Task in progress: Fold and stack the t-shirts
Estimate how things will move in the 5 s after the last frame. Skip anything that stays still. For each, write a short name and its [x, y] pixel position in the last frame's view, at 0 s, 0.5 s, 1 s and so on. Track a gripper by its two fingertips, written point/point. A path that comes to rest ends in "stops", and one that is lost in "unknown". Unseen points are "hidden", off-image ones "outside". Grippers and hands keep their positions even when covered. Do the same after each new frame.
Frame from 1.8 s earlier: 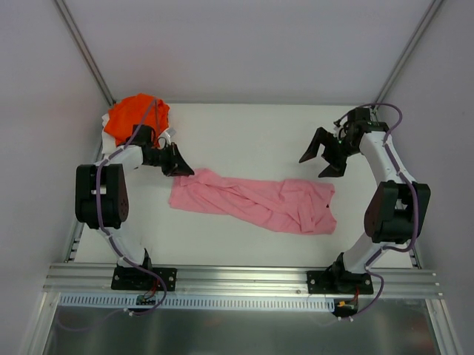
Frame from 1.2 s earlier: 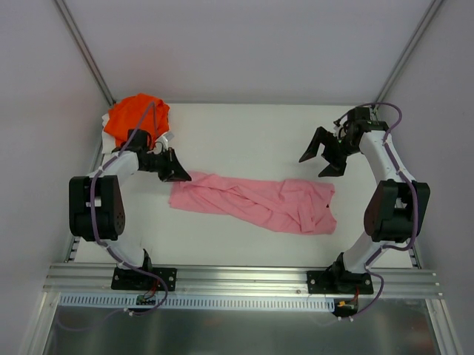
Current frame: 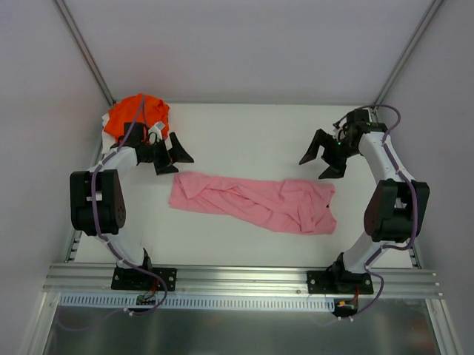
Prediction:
robot's left gripper: [178, 170]/[193, 160] [180, 176]/[194, 166] [180, 182]/[195, 173] [189, 185]/[204, 176] [198, 180]/[198, 180] [185, 186]/[186, 186] [174, 187]/[175, 187] [161, 192]/[180, 184] [171, 172]/[186, 162] [171, 179]/[190, 173] [182, 182]/[200, 176]
robot's right gripper: [301, 163]/[319, 177] [300, 172]/[319, 186] [300, 171]/[319, 185] [301, 170]/[320, 184] [301, 170]/[320, 184] [301, 170]/[320, 184] [301, 171]/[320, 184] [302, 173]/[321, 185] [303, 190]/[324, 203] [301, 203]/[322, 215] [300, 210]/[320, 223]

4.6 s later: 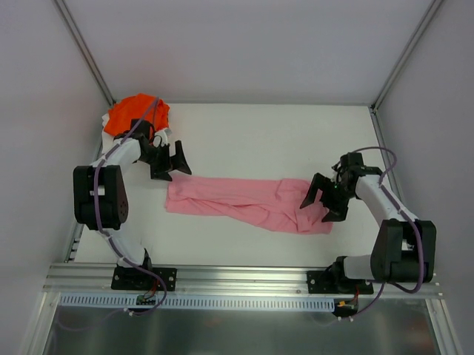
pink t-shirt: [255, 202] [255, 202] [256, 200] [253, 192] [250, 190] [248, 188] [245, 188] stops
robot's left gripper: [172, 179]/[191, 173] [182, 182]/[201, 177] [179, 185]/[199, 180] [178, 196]/[197, 190] [184, 215]/[204, 208] [207, 214]/[227, 209] [220, 208]/[239, 204] [210, 201]/[230, 199] [213, 200]/[230, 197] [187, 211]/[206, 206] [181, 215]/[194, 214]
robot's right gripper: [301, 207]/[322, 219] [299, 208]/[320, 221] [298, 199]/[318, 211] [295, 168]/[314, 180] [288, 152]/[305, 164] [272, 136]/[286, 149] [268, 136]/[282, 148] [280, 126]/[298, 137] [262, 154]/[282, 162] [266, 158]/[286, 165] [268, 155]/[288, 163]

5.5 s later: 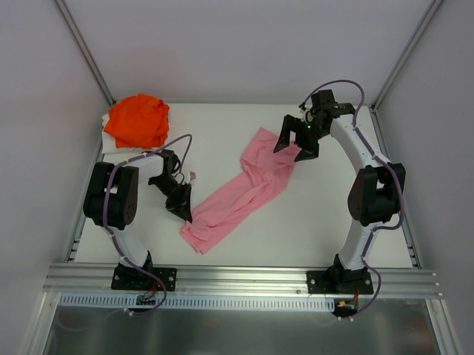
robot's left gripper: [191, 221]/[192, 221] [209, 234]/[210, 233] [218, 231]/[233, 226] [208, 212]/[227, 208] [190, 174]/[213, 177] [186, 159]/[210, 163] stops
robot's right gripper: [275, 152]/[295, 160] [280, 155]/[301, 163] [283, 160]/[303, 168] [281, 165]/[300, 173] [281, 164]/[301, 172] [281, 152]/[300, 161] [279, 149]/[295, 159] [284, 134]/[302, 144] [279, 140]/[279, 140] [281, 156]/[281, 156] [286, 158]/[286, 158]

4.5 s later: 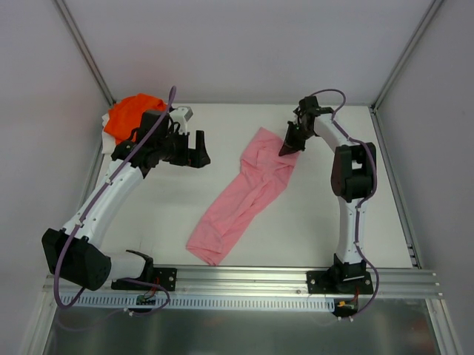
pink t-shirt: [245, 195] [245, 194] [244, 192] [241, 189] [240, 186] [240, 186] [240, 182] [240, 179] [244, 172] [247, 169] [247, 169]
robot's left gripper: [186, 156]/[209, 160] [186, 156]/[209, 160] [183, 156]/[207, 160] [180, 157]/[204, 160] [178, 157]/[202, 160] [180, 160]/[204, 162] [189, 159]/[211, 161] [187, 159]/[210, 162] [182, 162]/[205, 165] [188, 171]/[210, 173] [202, 193]/[219, 191]
robot's right gripper: [280, 155]/[280, 155] [286, 158]/[286, 158] [283, 152]/[283, 152] [270, 143]/[270, 143] [265, 118]/[265, 118] [274, 127]/[274, 127] [265, 159]/[265, 159] [262, 156]/[262, 156] [263, 145]/[263, 145] [265, 135]/[284, 141] [273, 192]/[295, 197]

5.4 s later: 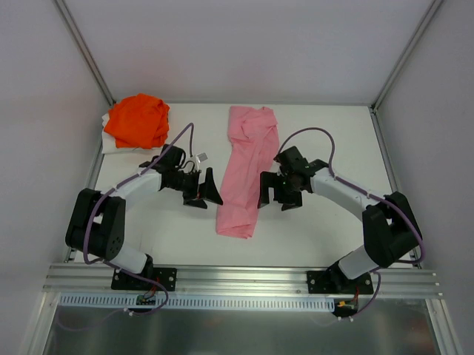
robot's left gripper: [207, 206]/[223, 202] [212, 214]/[226, 206] [218, 221]/[231, 214] [218, 228]/[231, 219] [219, 229]/[228, 223] [223, 225]/[224, 225] [223, 226]/[223, 226] [221, 229]/[221, 229] [223, 224]/[224, 224] [236, 194]/[237, 194] [235, 185]/[241, 181]
robot's right gripper: [259, 206]/[281, 208] [249, 211]/[271, 213] [246, 217]/[265, 219] [242, 223]/[256, 225] [245, 226]/[247, 226] [246, 226]/[246, 226] [253, 227]/[253, 227] [261, 232]/[261, 232] [266, 235]/[266, 235] [270, 204]/[270, 204] [263, 186]/[270, 187]

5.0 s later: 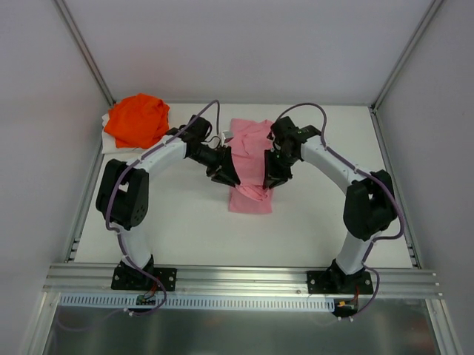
pink t-shirt: [253, 166] [253, 166] [253, 166] [253, 166] [253, 166] [253, 166] [253, 166] [253, 166] [253, 167] [253, 169] [253, 175]
robot's left gripper: [237, 184]/[240, 182] [222, 183]/[238, 176] [219, 187]/[236, 182] [220, 202]/[236, 197] [221, 202]/[236, 196] [226, 202]/[239, 195] [232, 203]/[245, 196] [236, 203]/[240, 201] [241, 204]/[241, 204] [239, 207]/[239, 207] [236, 208]/[236, 208]
robot's right gripper: [265, 187]/[268, 188] [272, 164]/[284, 165] [273, 185]/[296, 187] [263, 195]/[284, 197] [258, 202]/[279, 205] [255, 204]/[274, 207] [257, 205]/[272, 207] [261, 206]/[265, 207] [262, 207]/[264, 207] [264, 209]/[265, 209] [270, 214]/[271, 214]

